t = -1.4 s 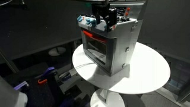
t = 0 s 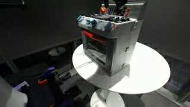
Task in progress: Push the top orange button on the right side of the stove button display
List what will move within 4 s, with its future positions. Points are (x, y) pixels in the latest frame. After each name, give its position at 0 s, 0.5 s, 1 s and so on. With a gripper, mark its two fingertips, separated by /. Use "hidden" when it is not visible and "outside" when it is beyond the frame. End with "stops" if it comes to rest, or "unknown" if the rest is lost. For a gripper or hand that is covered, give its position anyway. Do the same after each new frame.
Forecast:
black robot gripper: (107, 8)/(119, 9) (114, 8)/(126, 10) (122, 9)/(132, 11) (128, 9)/(138, 12) (127, 10)/(137, 14) (127, 11)/(137, 15) (127, 11)/(136, 16) (125, 11)/(134, 16) (123, 10)/(132, 14)

